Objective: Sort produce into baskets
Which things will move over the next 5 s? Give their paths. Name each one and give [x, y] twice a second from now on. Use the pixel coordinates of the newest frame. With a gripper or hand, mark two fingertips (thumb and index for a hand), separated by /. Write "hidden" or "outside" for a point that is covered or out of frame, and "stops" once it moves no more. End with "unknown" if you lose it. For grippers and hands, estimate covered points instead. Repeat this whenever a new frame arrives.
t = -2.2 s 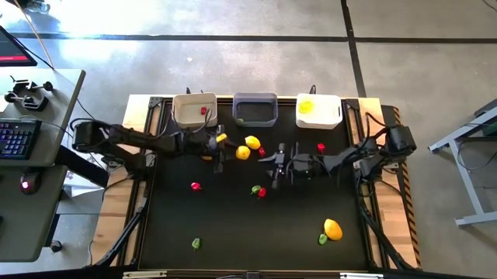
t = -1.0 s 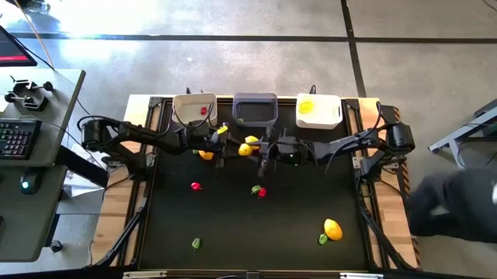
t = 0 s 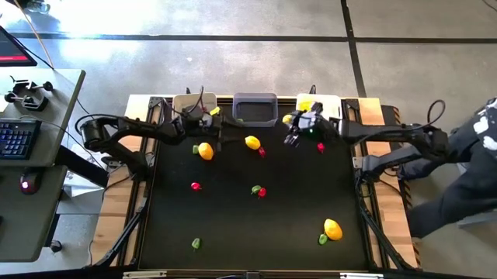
round yellow lemon: [289, 120] [297, 117] [302, 115] hidden hidden hidden [302, 118] stops
left gripper: [245, 126]/[241, 139] [242, 123]/[238, 136] [239, 122]/[236, 134] [239, 123]/[236, 135] [239, 123]/[236, 135] [239, 123]/[236, 135] [239, 123]/[236, 135] [238, 126]/[235, 136] [231, 141]/[230, 144] [229, 145]/[228, 148] [229, 149]/[228, 151]
right gripper: [291, 115]/[285, 126] [299, 111]/[294, 122] [304, 109]/[299, 121] [300, 109]/[295, 123] [298, 110]/[292, 125] [300, 114]/[294, 129] [304, 120]/[299, 135] [294, 129]/[288, 143] [278, 145]/[277, 154] [275, 148]/[274, 154] [268, 154]/[267, 162]

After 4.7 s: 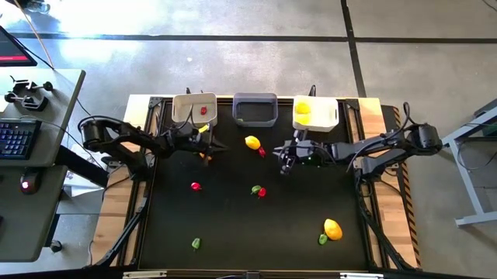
right gripper: [273, 149]/[273, 153] [264, 157]/[262, 167] [258, 171]/[256, 185] [256, 179]/[255, 194] [257, 179]/[256, 193] [258, 181]/[257, 195] [257, 182]/[257, 194] [257, 183]/[257, 193] [257, 184]/[258, 193] [258, 184]/[259, 191] [256, 171]/[257, 177]
hand on the left: outside outside outside [453, 223]/[448, 229] [432, 142]/[428, 149] [407, 90]/[402, 93] outside outside outside outside outside

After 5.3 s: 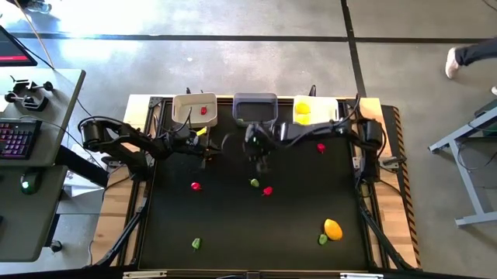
left gripper: [226, 151]/[225, 153] [225, 152]/[225, 154] [225, 152]/[224, 155] [225, 153]/[224, 155] [225, 156]/[224, 158] [224, 160]/[224, 162] stops
right gripper: [252, 154]/[252, 159] [251, 154]/[252, 161] [252, 161]/[252, 172] [253, 170]/[252, 183] [253, 176]/[252, 190] [253, 177]/[251, 188] [250, 177]/[248, 185] [249, 170]/[247, 178] [252, 137]/[250, 144] [257, 117]/[256, 125] [259, 113]/[257, 123]

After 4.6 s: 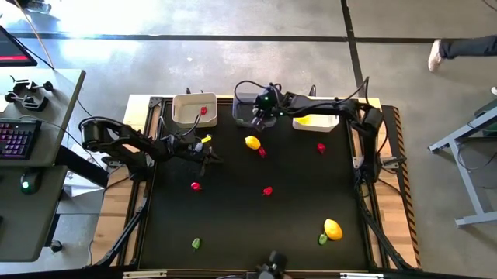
small red pepper: [262, 152] [262, 152] [262, 152] hidden hidden [262, 152] [257, 155] [250, 160] [238, 169] [236, 172] [236, 172]
left gripper: [224, 160]/[223, 163] [224, 160]/[223, 163] [224, 160]/[223, 163] [224, 160]/[223, 163] [224, 160]/[223, 162] [224, 160]/[224, 162] [225, 161]/[224, 164] [226, 163]/[224, 166] [228, 163]/[225, 175] [233, 166]/[228, 180] [235, 167]/[231, 179]
right gripper: [259, 114]/[257, 122] [259, 113]/[257, 123] [258, 112]/[255, 126] [257, 137]/[254, 151] [258, 149]/[255, 164] [260, 152]/[257, 168] [257, 157]/[254, 173] [253, 164]/[250, 177] [249, 165]/[248, 179] stops
hand on the left: outside outside outside [483, 31]/[474, 35] [463, 48]/[452, 52] [428, 77]/[416, 81] [441, 150]/[433, 157] [464, 235]/[463, 246] outside outside outside

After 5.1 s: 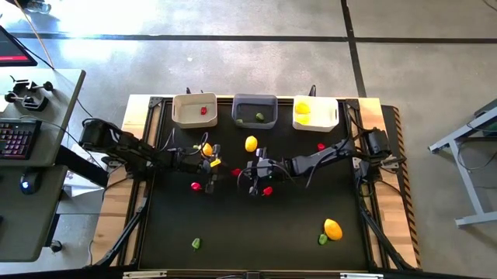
small red pepper: [236, 172] [226, 151] [216, 130] [204, 115] [197, 114] [201, 119] stops
left gripper: [235, 167]/[231, 178] [225, 147]/[224, 156] [214, 127]/[216, 134] [203, 112]/[206, 118] [195, 109]/[200, 116] [200, 113]/[206, 124] [206, 124]/[208, 131] [205, 130]/[206, 133] stops
right gripper: [248, 166]/[248, 180] [249, 163]/[248, 177] [250, 160]/[248, 174] [251, 158]/[248, 173] [251, 158]/[249, 173] [250, 158]/[247, 172] [241, 158]/[238, 171] [225, 153]/[220, 167] [216, 148]/[208, 162] [210, 144]/[201, 157] [210, 143]/[200, 154]

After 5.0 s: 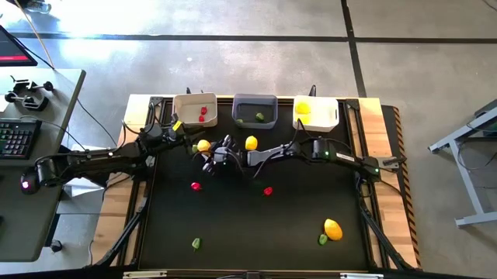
orange-yellow lemon: [204, 148] [219, 140] [262, 124] [300, 114] [311, 116] [313, 115] [319, 113] [322, 113] [324, 113] stops
left gripper: [205, 131]/[206, 133] [206, 132]/[206, 134] [205, 132]/[206, 134] [205, 132]/[206, 134] [205, 132]/[206, 134] [205, 132]/[206, 134] [205, 134]/[206, 136] [206, 138]/[206, 141] [206, 143]/[206, 146] [206, 156]/[205, 159] [204, 170]/[203, 174]
right gripper: [210, 143]/[200, 154] [225, 136]/[215, 146] [268, 119]/[258, 130] [305, 109]/[296, 120] [314, 110]/[308, 123] [315, 108]/[310, 123] [313, 111]/[308, 126] [296, 126]/[292, 138] [279, 141]/[277, 149] [269, 153]/[268, 157] [268, 157]/[267, 160]

